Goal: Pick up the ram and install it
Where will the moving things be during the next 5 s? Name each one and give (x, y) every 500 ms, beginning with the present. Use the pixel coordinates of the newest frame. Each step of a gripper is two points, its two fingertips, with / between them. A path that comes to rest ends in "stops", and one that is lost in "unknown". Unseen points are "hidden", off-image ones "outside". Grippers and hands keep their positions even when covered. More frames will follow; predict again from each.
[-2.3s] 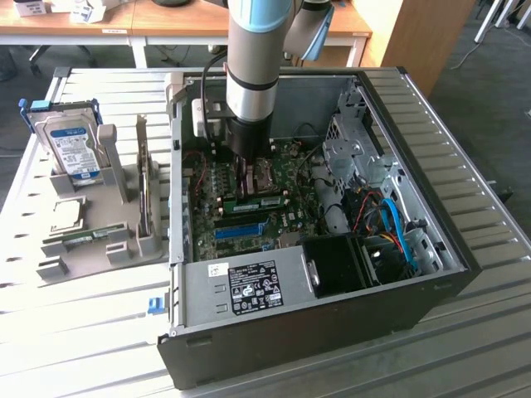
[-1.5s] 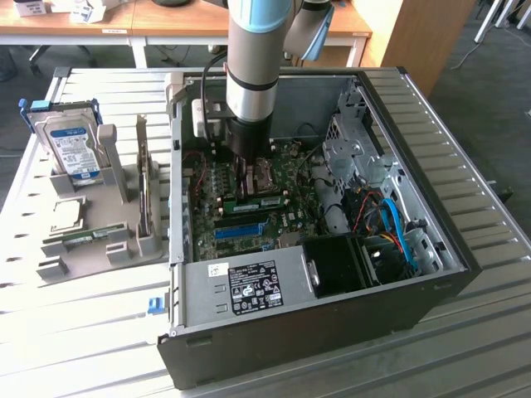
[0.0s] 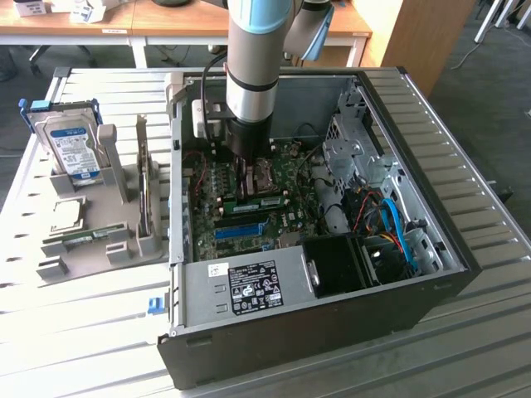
black two-finger robot gripper: (245, 201)/(245, 199) (245, 201)/(245, 199) (245, 201)/(245, 199) (245, 201)/(245, 199) (245, 199)/(245, 197) (245, 195)/(245, 192) (245, 187)/(244, 184) (245, 178)/(244, 176) (245, 170)/(244, 168) (245, 163)/(244, 160) (247, 160)/(246, 158)

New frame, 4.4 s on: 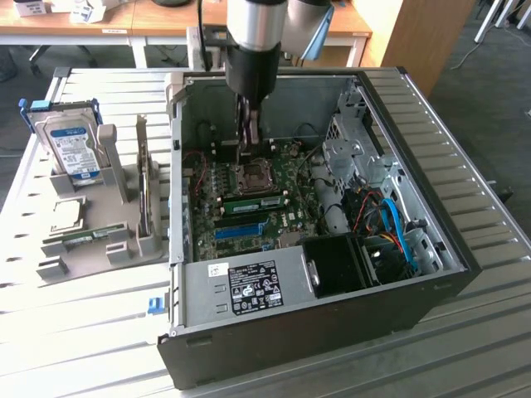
black two-finger robot gripper: (245, 163)/(244, 161) (246, 161)/(246, 158) (248, 158)/(247, 156) (249, 156)/(249, 153) (255, 155)/(255, 153) (262, 155)/(261, 152) (268, 154)/(267, 152) (269, 152)/(268, 149) (270, 149)/(269, 146) (270, 145)/(269, 143) (270, 143)/(270, 141)

